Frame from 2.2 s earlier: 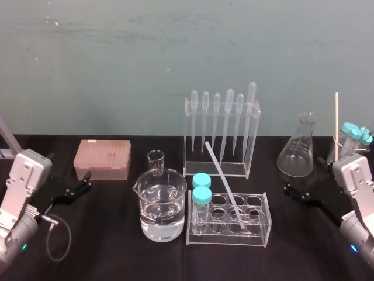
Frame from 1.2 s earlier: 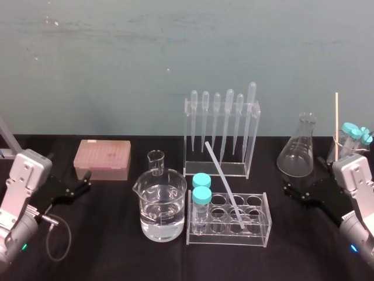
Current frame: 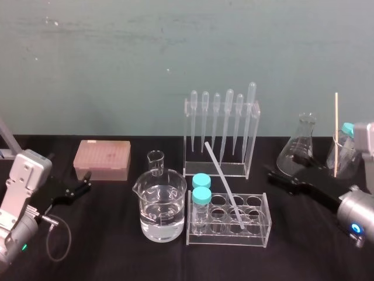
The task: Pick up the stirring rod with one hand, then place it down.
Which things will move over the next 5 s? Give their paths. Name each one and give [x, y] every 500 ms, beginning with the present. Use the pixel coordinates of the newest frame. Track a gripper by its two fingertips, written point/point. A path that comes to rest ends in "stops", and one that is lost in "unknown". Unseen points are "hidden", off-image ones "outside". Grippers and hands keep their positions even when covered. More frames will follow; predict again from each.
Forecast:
translucent white stirring rod: [225, 185] [225, 185] [225, 185] [225, 185] [225, 185] [225, 185] [229, 174] [238, 158] [267, 122] [287, 102] [291, 101]
robot's right gripper: [263, 165]/[290, 155] [219, 169]/[242, 152] [197, 167]/[220, 150] [194, 167]/[217, 151] [198, 164]/[212, 154] [205, 161]/[209, 158] [210, 151]/[213, 149] [229, 134]/[232, 132] [261, 87]/[263, 86] [286, 69]/[289, 67] [287, 71]/[289, 69]

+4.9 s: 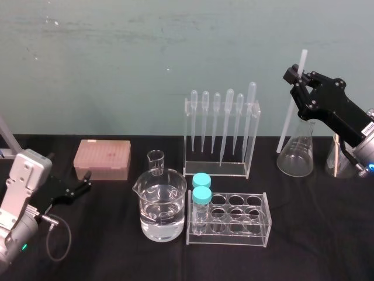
translucent white stirring rod: [292, 101] [291, 103] [290, 104] [289, 106] [287, 108] [286, 110] [286, 110] [284, 112] [281, 114] [269, 126] [247, 152]
robot's right gripper: [287, 70]/[289, 68] [286, 72]/[289, 70] [285, 73]/[288, 72] [284, 75]/[286, 74] [282, 77]/[284, 75] [281, 79]/[283, 77] [280, 80]/[283, 78] [279, 81]/[282, 80] [274, 84]/[276, 82] [264, 91]/[266, 90] [236, 125]/[238, 123]

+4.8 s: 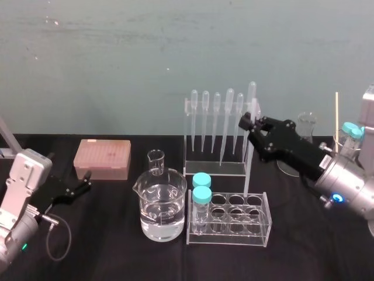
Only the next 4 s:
translucent white stirring rod: [250, 148] [241, 159] [238, 166] [235, 172] [234, 177] [232, 181] [227, 184] stops
robot's right gripper: [241, 118]/[243, 116] [230, 132]/[232, 130] [227, 133]/[229, 131] [224, 148]/[226, 145] [223, 155]/[225, 153] [223, 156]/[225, 154] [216, 158]/[227, 148] [227, 149]/[251, 133] [285, 152]/[316, 145]

